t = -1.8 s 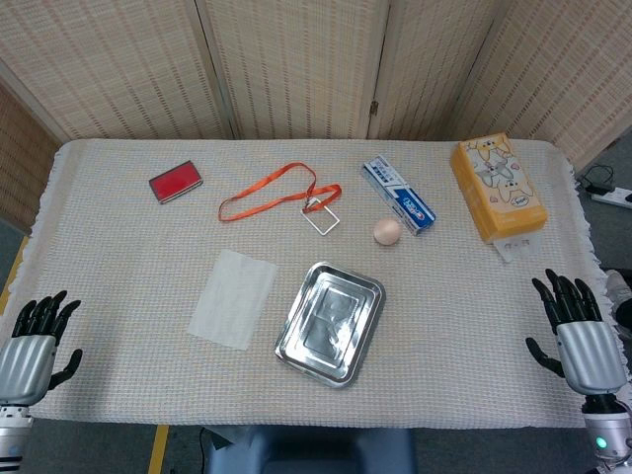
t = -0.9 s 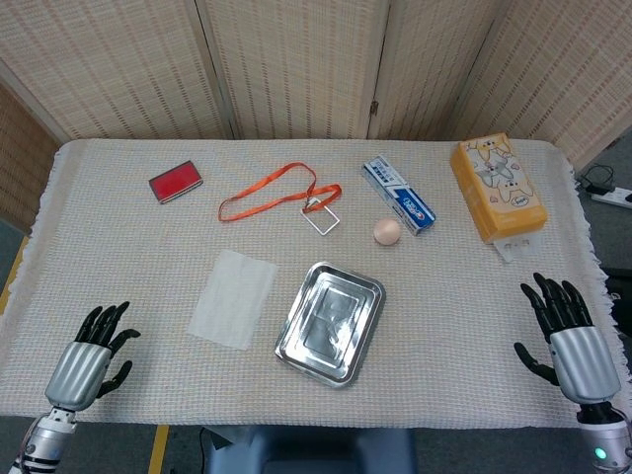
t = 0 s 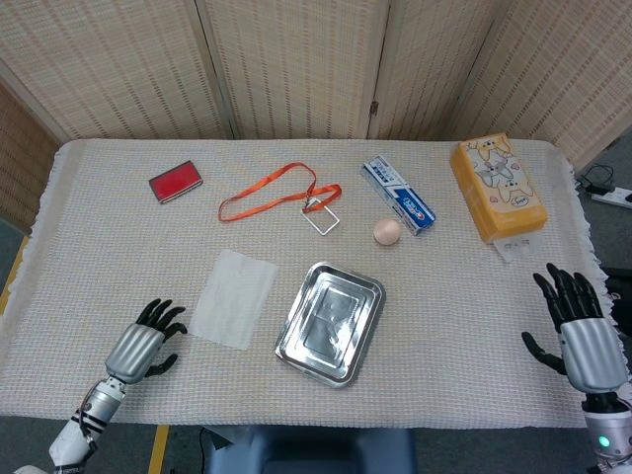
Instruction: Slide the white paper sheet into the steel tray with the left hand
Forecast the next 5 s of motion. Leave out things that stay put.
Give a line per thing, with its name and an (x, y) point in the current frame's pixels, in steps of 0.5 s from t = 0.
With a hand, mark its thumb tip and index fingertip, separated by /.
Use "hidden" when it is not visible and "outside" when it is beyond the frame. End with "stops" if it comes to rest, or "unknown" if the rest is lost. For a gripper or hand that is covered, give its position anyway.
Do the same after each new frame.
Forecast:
white paper sheet: (233, 299) (233, 299) (233, 299) (234, 297) (236, 296) (237, 293) (240, 291) (243, 287) (260, 294) (283, 311) (300, 324)
left hand: (176, 355)/(186, 332) (187, 349)/(196, 328) (203, 345)/(215, 326) (207, 341)/(214, 326) (210, 337)/(214, 327) (213, 334)/(215, 328) (213, 329)/(215, 324) (217, 323)/(219, 319) (232, 326)/(234, 322) (248, 335)/(250, 331) (261, 345)/(264, 341)
right hand: (524, 333)/(534, 275) (530, 330)/(542, 271) (537, 330)/(553, 271) (535, 331)/(551, 271) (534, 332)/(550, 272) (536, 333)/(552, 273) (537, 333)/(553, 273) (538, 334)/(555, 274) (538, 337)/(555, 276) (541, 338)/(561, 278) (547, 339)/(569, 278)

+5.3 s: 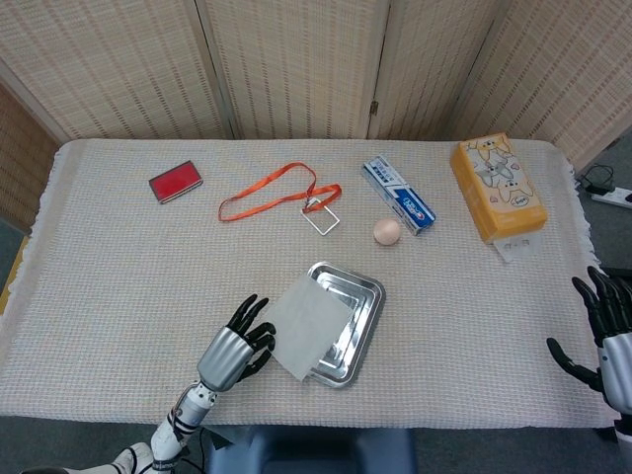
white paper sheet: (306, 327) (322, 325) (326, 321) (329, 318) (328, 317) (327, 317) (325, 318) (325, 318) (326, 319) (329, 322) (329, 324)
left hand: (269, 352)/(272, 348) (286, 355)/(289, 352) (292, 353)/(295, 347) (296, 354)/(305, 332) (295, 357)/(315, 313) (281, 355)/(306, 316) (259, 347)/(285, 319) (260, 352)/(285, 329) (264, 351)/(290, 328) (269, 357)/(294, 335) (273, 355)/(300, 328)
right hand: (549, 339)/(573, 277) (554, 337)/(579, 276) (575, 337)/(607, 276) (589, 339)/(622, 278) (587, 338)/(618, 277) (579, 339)/(610, 277) (568, 341)/(600, 277) (564, 342)/(595, 277) (565, 342)/(596, 277) stops

